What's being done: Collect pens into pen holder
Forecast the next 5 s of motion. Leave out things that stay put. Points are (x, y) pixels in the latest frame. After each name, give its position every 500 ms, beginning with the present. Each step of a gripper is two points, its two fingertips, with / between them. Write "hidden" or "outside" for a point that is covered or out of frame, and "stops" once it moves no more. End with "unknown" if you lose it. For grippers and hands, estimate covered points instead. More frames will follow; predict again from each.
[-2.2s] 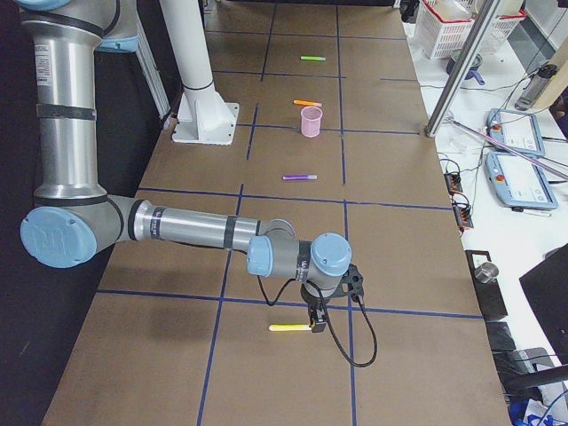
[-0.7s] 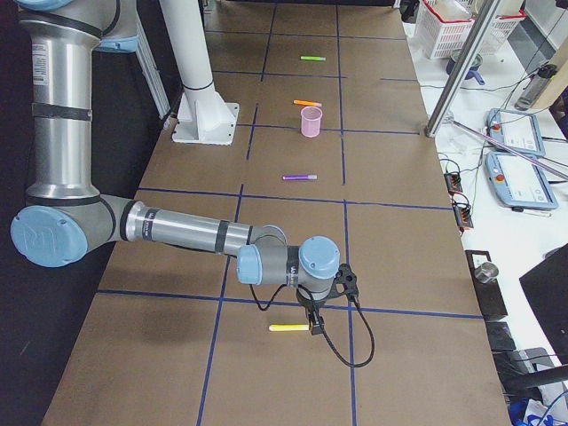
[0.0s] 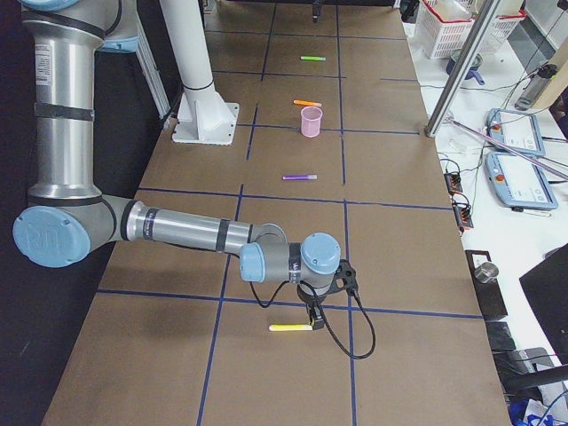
green pen: (313, 59) (313, 59) (313, 59) (313, 59) (315, 59) (317, 59) (317, 64) (316, 73) (313, 87) (313, 94) (314, 99)
robot's left gripper: (316, 17)/(313, 23) (317, 34)/(314, 42) (318, 48)/(316, 56) (319, 54)/(318, 62) (319, 59)/(318, 62) (320, 60)/(320, 61) (328, 63)/(327, 64) (324, 75)/(322, 76) (320, 86)/(318, 88) (320, 92)/(318, 94) (321, 97)/(319, 99)

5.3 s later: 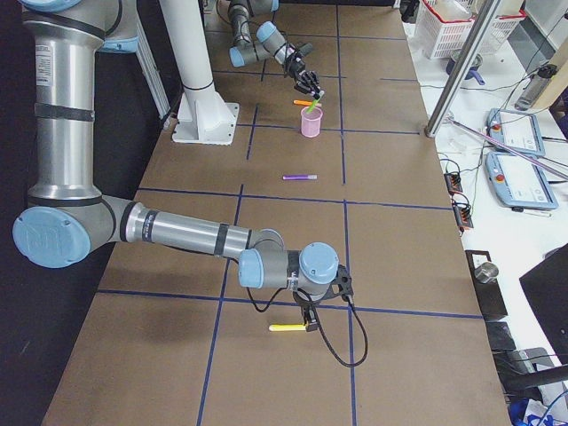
robot's left gripper: (321, 98)/(318, 99) (323, 93)/(314, 101) (323, 90)/(313, 100) (334, 84)/(325, 95) (346, 70)/(340, 80) (347, 44)/(343, 52) (344, 33)/(339, 42) stops
robot's right gripper: (299, 292)/(307, 322) (299, 292)/(307, 322) (299, 292)/(307, 322) (296, 299)/(302, 329) (293, 305)/(298, 335) (296, 310)/(298, 340) (302, 311)/(304, 337) (306, 314)/(307, 336) (300, 319)/(300, 336) (299, 322)/(299, 332) (300, 321)/(300, 326)

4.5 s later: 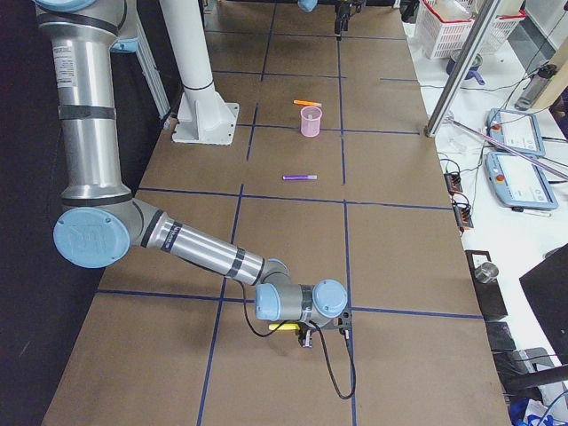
yellow pen: (291, 328) (292, 321) (303, 280) (317, 223) (332, 166) (327, 141) (323, 117) (318, 103) (315, 111) (312, 120) hidden
robot's left gripper: (344, 33)/(338, 42) (343, 32)/(337, 41) (344, 32)/(337, 41) (343, 31)/(337, 40) (340, 28)/(335, 37) (340, 26)/(335, 35) (341, 26)/(336, 35) (341, 25)/(336, 35) (341, 26)/(336, 35) (340, 33)/(336, 42) (328, 58)/(323, 67)
robot's right gripper: (299, 322)/(299, 332) (300, 321)/(300, 326) (308, 295)/(309, 301) (327, 239)/(329, 244) (339, 163)/(339, 168) (337, 116)/(337, 120) (331, 98)/(331, 102) (323, 98)/(323, 102) (323, 99)/(323, 104) (322, 90)/(322, 106) (328, 93)/(327, 111)

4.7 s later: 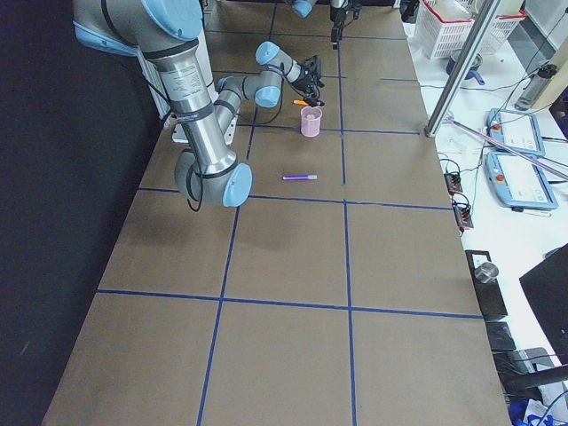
orange pen: (307, 103) hidden hidden hidden (307, 103) (307, 103) (307, 103) (307, 103) (307, 103) (313, 100) (318, 98)
robot's left gripper: (338, 41)/(333, 50) (322, 65)/(316, 74) (316, 81)/(311, 91) (315, 88)/(311, 99) (309, 95)/(305, 104) (309, 98)/(305, 106) (310, 102)/(306, 109) (310, 104)/(308, 108) (310, 104)/(308, 108) (311, 104)/(310, 106) (315, 100)/(313, 102)
robot's right gripper: (323, 88)/(323, 105) (332, 97)/(331, 116) (343, 118)/(341, 139) (341, 143)/(339, 166) (334, 158)/(332, 181) (331, 166)/(329, 189) (330, 169)/(327, 192) stops

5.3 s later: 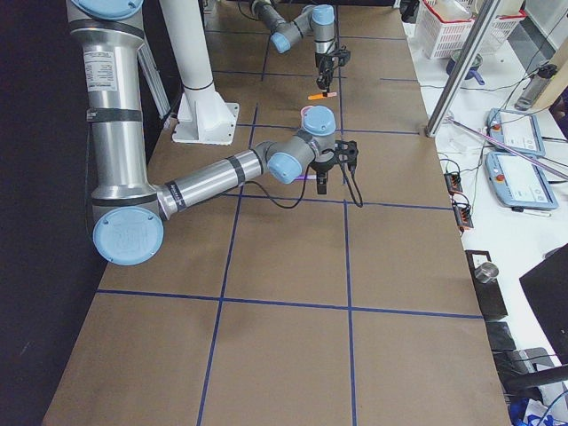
orange pen: (322, 96) (331, 93) (329, 93) (321, 95) (314, 99) (313, 110) (311, 122) (311, 122) (311, 122) (311, 122) hidden
purple pen: (300, 178) (300, 178) (300, 178) (300, 178) (300, 178) (300, 178) (300, 178) (300, 178) (300, 178) (301, 174) (305, 164)
robot's left gripper: (324, 97)/(322, 98) (332, 98)/(330, 99) (337, 85)/(335, 87) (324, 92)/(322, 94) (316, 96)/(314, 98) (317, 90)/(307, 100) (325, 82)/(314, 93) (341, 76)/(332, 87) (345, 73)/(337, 84) stops
robot's right gripper: (324, 168)/(323, 191) (321, 166)/(320, 189) (318, 165)/(318, 188) (316, 162)/(316, 185) (313, 158)/(313, 180) (313, 154)/(313, 176) (314, 155)/(313, 174) (306, 163)/(304, 178) (303, 170)/(302, 183) (302, 176)/(301, 180) (304, 167)/(304, 170)

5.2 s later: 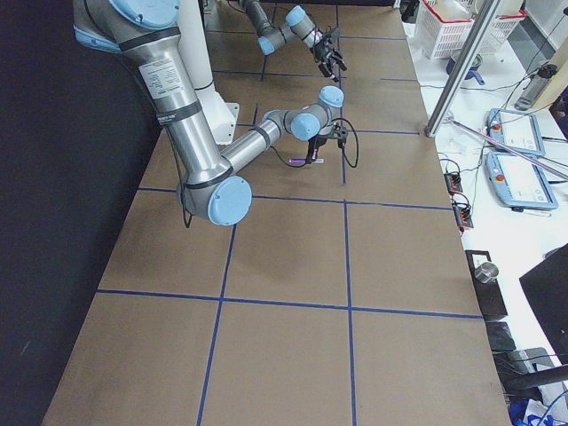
purple pen: (306, 161) (314, 130) (322, 99) (318, 106) (314, 113) (311, 117) stops
robot's left gripper: (345, 72)/(337, 82) (348, 66)/(341, 79) (349, 60)/(342, 74) (349, 57)/(341, 71) (349, 57)/(341, 71) (349, 56)/(342, 70) (353, 42)/(345, 56) (350, 27)/(343, 40) (344, 11)/(341, 22) (336, 4)/(333, 13) (330, 2)/(329, 9)
robot's right gripper: (308, 159)/(308, 162) (320, 123)/(320, 127) (323, 99)/(323, 102) (318, 95)/(318, 98) (318, 96)/(318, 100) (315, 89)/(315, 104) (318, 93)/(317, 111) (325, 120)/(325, 139) (329, 159)/(331, 181) (331, 213)/(336, 238) (321, 264)/(325, 294)

